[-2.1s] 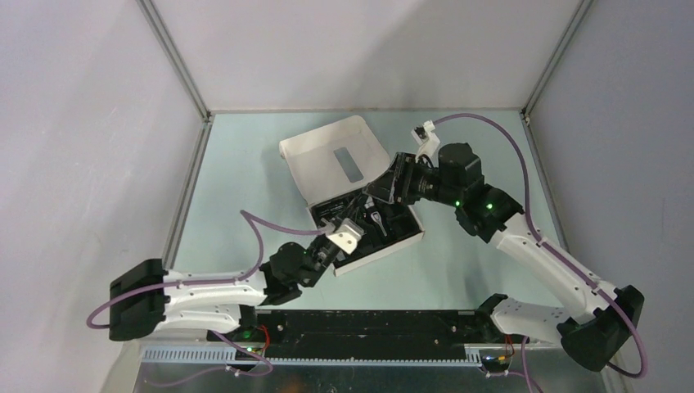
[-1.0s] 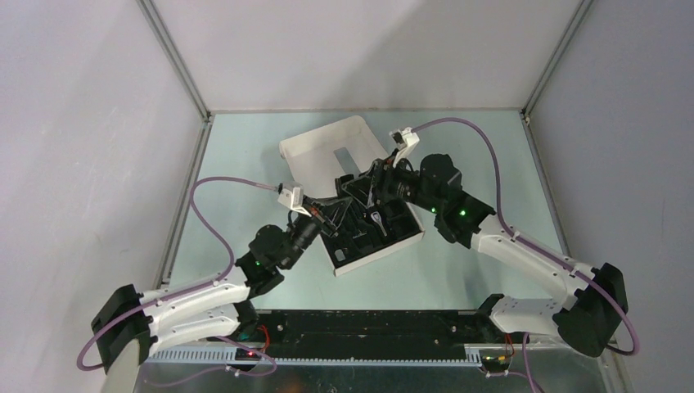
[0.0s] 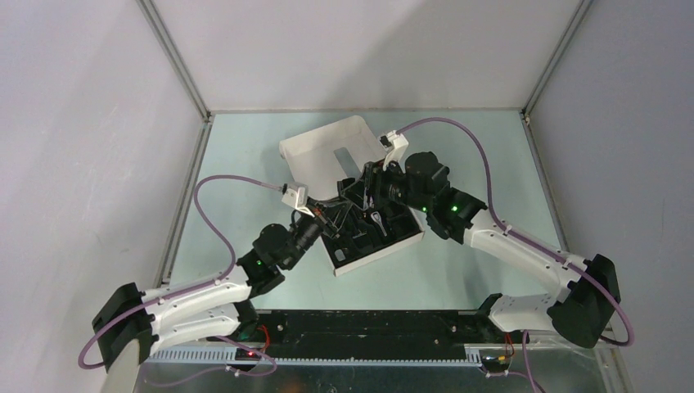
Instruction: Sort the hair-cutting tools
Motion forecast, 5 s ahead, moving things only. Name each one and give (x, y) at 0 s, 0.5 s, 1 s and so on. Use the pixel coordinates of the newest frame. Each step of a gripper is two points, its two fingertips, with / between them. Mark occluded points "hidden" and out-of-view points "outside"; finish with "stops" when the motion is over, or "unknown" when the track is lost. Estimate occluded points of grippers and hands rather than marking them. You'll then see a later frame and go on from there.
black comb attachment: (346, 187) (357, 191) (368, 195) hidden hidden hidden hidden hidden (363, 240) stops
robot's left gripper: (351, 199)/(351, 199) (350, 198)/(353, 200) (330, 196)/(354, 202) (249, 181)/(277, 170) (214, 200)/(245, 186) stops
robot's right gripper: (342, 192)/(355, 186) (344, 191)/(355, 186) (358, 191)/(369, 187) (362, 226)/(374, 220) (359, 238)/(371, 232) (357, 239)/(369, 232) (358, 242)/(370, 235) (354, 240)/(371, 231) (364, 233)/(366, 232) (366, 236)/(368, 235) (380, 196)/(400, 191)

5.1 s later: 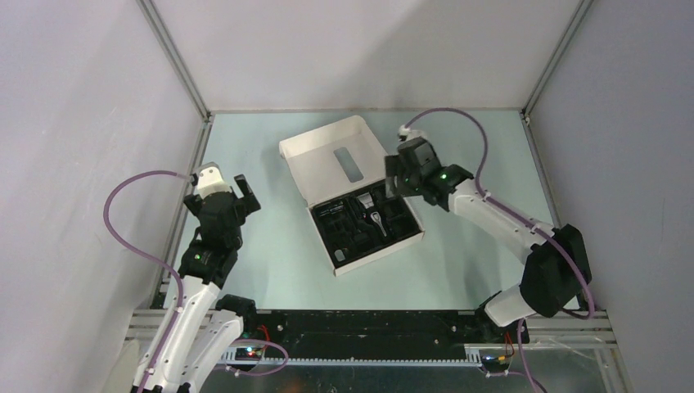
coiled black cable: hidden (435, 177) (435, 177) (435, 179) (429, 181) (345, 187) (340, 205) (337, 217) stops
robot's left gripper: (213, 202)/(245, 189) (213, 202)/(246, 189) (214, 202)/(246, 190) (214, 203)/(246, 191) (213, 202)/(245, 190) (213, 202)/(245, 190) (213, 202)/(246, 190) (214, 202)/(247, 190) (215, 202)/(248, 190) (245, 195)/(274, 183) (271, 177)/(297, 164)
robot's right gripper: (389, 187)/(412, 184) (427, 172)/(454, 182) (429, 172)/(446, 179) (438, 182)/(442, 183) (432, 179)/(432, 179) (356, 190)/(356, 190) (339, 209)/(340, 208) (339, 215)/(342, 210) (343, 211)/(357, 193) (398, 179)/(426, 177) (398, 222)/(422, 228)

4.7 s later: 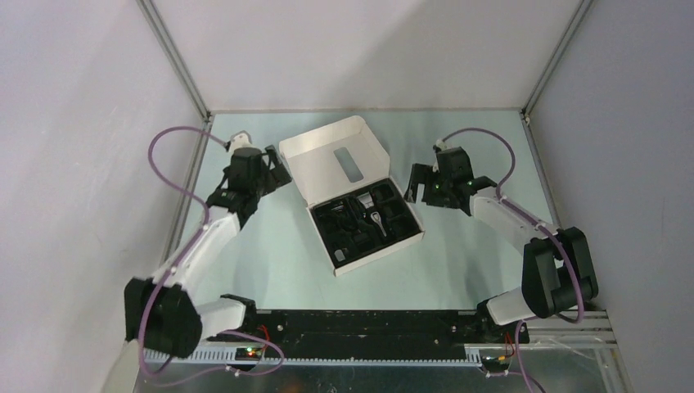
white hair clipper box: (350, 194) (349, 192) (348, 190) (348, 190) (348, 190) (348, 190) (350, 186) (353, 193) (354, 205) (354, 210) (354, 213)
black comb attachment: (363, 240) (351, 239) (340, 238) (339, 238) (339, 238) (339, 238) (345, 243) (346, 249) (346, 257) stops
coiled black cable: (343, 217) (337, 213) (331, 210) (331, 210) (331, 210) (331, 210) (335, 215) (336, 221) (336, 229) stops
robot's left gripper: (258, 184)/(285, 171) (273, 176)/(299, 164) (275, 158)/(298, 149) (281, 139)/(299, 134) (295, 138)/(307, 136) (303, 136)/(303, 136) (299, 132)/(299, 132) (298, 139)/(298, 139) (296, 154)/(296, 154) (295, 161)/(295, 161) (294, 165)/(294, 165)
robot's right gripper: (405, 197)/(432, 201) (383, 237)/(406, 239) (396, 195)/(420, 197) (391, 152)/(413, 154) (387, 143)/(404, 144) (387, 140)/(393, 140) (388, 134)/(388, 134) (397, 146)/(397, 145) (390, 164)/(394, 164) (385, 160)/(410, 147) (372, 153)/(386, 127)

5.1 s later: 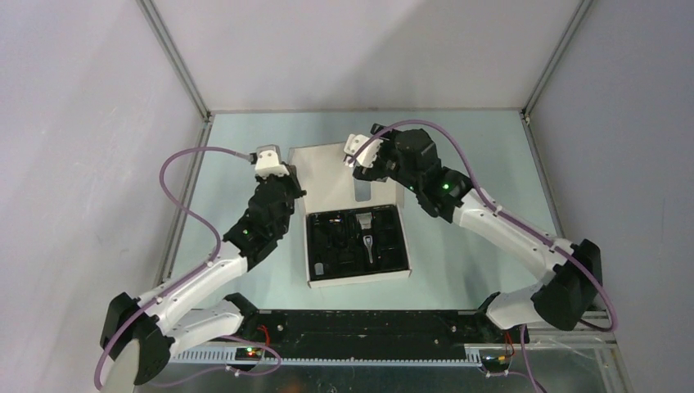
white hair clipper box: (354, 214) (354, 216) (354, 219) (354, 225) (355, 234) (355, 234) (356, 241) (358, 246) (359, 248) (359, 248) (360, 241)
robot's left gripper: (294, 167)/(294, 167) (293, 170)/(293, 170) (281, 190)/(301, 186) (254, 208)/(274, 196) (270, 219)/(290, 207) (283, 223)/(302, 211) (281, 228)/(300, 215) (279, 229)/(298, 215) (280, 229)/(303, 213) (298, 230)/(321, 214) (310, 217)/(332, 202)
robot's right gripper: (368, 157)/(378, 131) (368, 145)/(368, 145) (370, 156)/(370, 156) (375, 168)/(375, 168) (379, 186)/(379, 185) (377, 190)/(379, 185) (375, 208)/(396, 177) (408, 186)/(442, 171) (410, 210)/(438, 210) (391, 215)/(415, 220) (387, 209)/(406, 217)

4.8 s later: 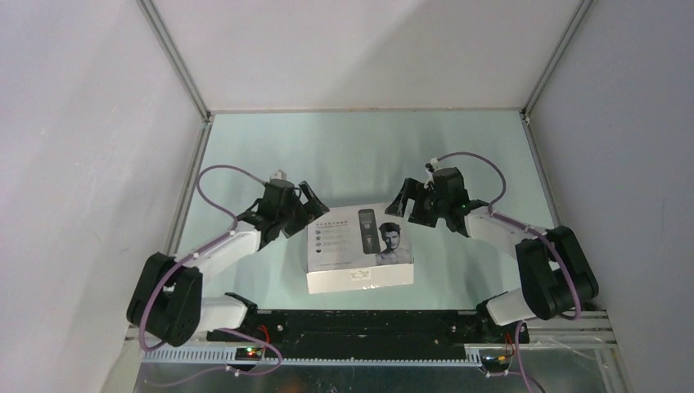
white hair clipper box: (359, 248) (363, 226) (364, 212) (365, 201) stops
robot's left gripper: (305, 224)/(327, 209) (317, 197)/(338, 182) (310, 173)/(330, 156) (260, 161)/(287, 150) (246, 193)/(274, 185) (292, 221)/(318, 217) (308, 219)/(332, 215) (314, 223)/(334, 220) (320, 226)/(338, 223) stops
robot's right gripper: (387, 211)/(408, 218) (390, 189)/(405, 199) (392, 157)/(408, 168) (418, 159)/(440, 166) (423, 194)/(446, 199) (407, 214)/(428, 217) (401, 220)/(421, 224) (401, 221)/(420, 225) stops

